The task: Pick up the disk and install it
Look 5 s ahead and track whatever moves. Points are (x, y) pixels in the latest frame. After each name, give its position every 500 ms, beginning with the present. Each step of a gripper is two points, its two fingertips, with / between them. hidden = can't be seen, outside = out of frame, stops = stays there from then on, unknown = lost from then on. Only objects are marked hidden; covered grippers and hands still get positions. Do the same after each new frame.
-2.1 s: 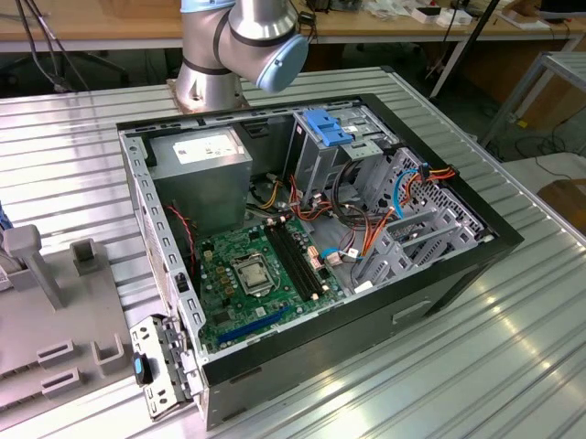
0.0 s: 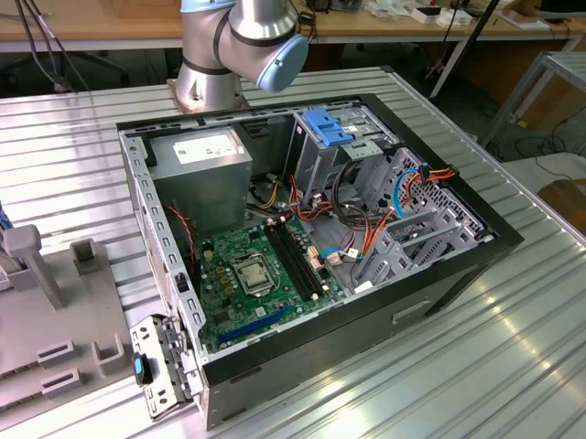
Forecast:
hard disk in blue caddy: (2, 245) (2, 245) (2, 245) (2, 245) (2, 245) (2, 245) (2, 245) (2, 242) (2, 236) (1, 230) (1, 224)

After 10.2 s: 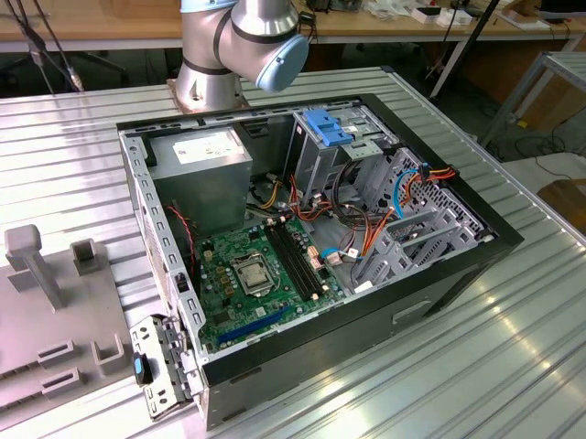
hard disk in blue caddy: hidden hidden hidden hidden hidden hidden (0, 111) (2, 96) (11, 87) (24, 80) (45, 77)

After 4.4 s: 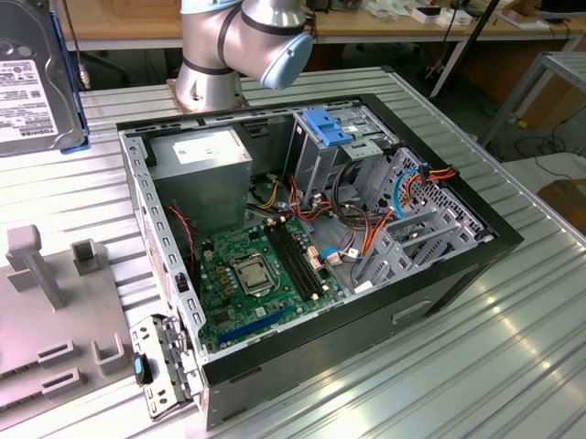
hard disk in blue caddy: (20, 80) (41, 78) (62, 75) (84, 72) (109, 70) (131, 69) (152, 67) (171, 67) (190, 68) (213, 70) (229, 76)
gripper: outside outside (10, 14)/(13, 30) (45, 13)/(50, 29) (72, 13)/(78, 28) (97, 12)/(104, 27) (120, 12)/(128, 26) (142, 12)/(150, 26) (158, 16)/(167, 30) (193, 19)/(204, 32) (204, 28)/(215, 42)

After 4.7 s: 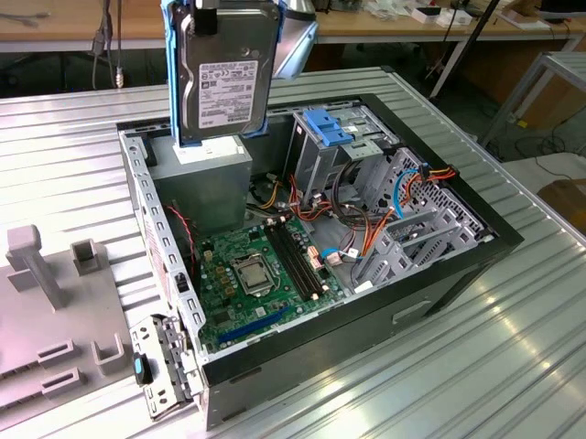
hard disk in blue caddy: (223, 71) (233, 79) (243, 87) (254, 94) (268, 98) (283, 101) (298, 104) (310, 107) stops
gripper: (200, 23)/(211, 37) (207, 31)/(217, 45) (220, 44)/(232, 59) (236, 48)/(248, 63) (260, 49)/(273, 63) (276, 51)/(289, 65) (288, 58)/(302, 72) (295, 63)/(309, 78) stops

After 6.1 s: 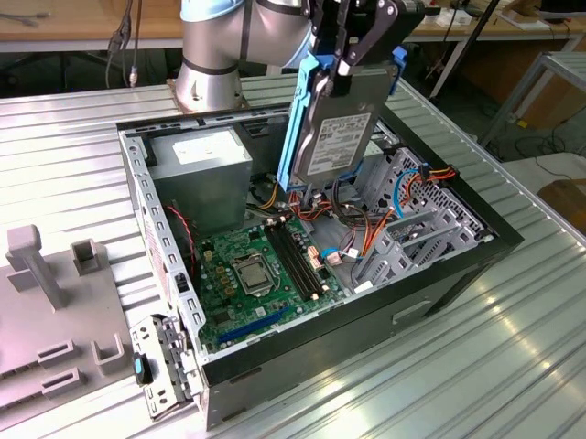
hard disk in blue caddy: (340, 122) (348, 126) (356, 128) (363, 130) (369, 132) (374, 138) (378, 143) (383, 147) (388, 149) (397, 150) (406, 152)
gripper: (325, 78)/(340, 93) (335, 84)/(350, 100) (342, 85)/(358, 101) (352, 85)/(367, 100) (357, 88)/(372, 104) (361, 93)/(376, 109) (368, 99)/(383, 116) (371, 101)/(386, 118) (374, 102)/(390, 119) (386, 106)/(402, 123) (399, 106)/(415, 122)

